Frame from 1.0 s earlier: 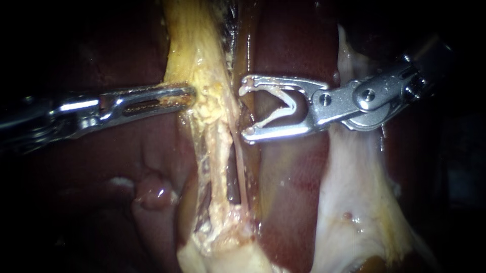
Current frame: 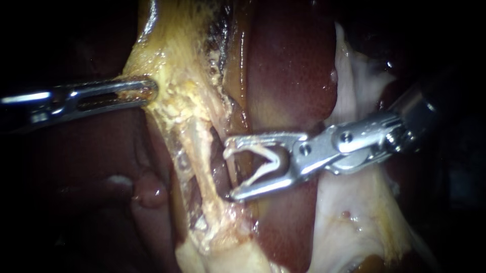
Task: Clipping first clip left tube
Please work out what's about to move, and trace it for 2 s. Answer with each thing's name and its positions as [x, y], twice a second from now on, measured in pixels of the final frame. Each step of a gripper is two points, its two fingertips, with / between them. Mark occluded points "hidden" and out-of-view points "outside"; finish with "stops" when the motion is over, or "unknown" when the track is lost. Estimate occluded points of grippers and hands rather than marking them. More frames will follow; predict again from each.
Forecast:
white surgical clip: [253, 166] [240, 187] [220, 190] [211, 201] [207, 208]
right gripper: [226, 144]/[231, 196] [216, 172]/[222, 215] [200, 171]/[201, 215] [193, 185]/[191, 231] [188, 195]/[189, 238]

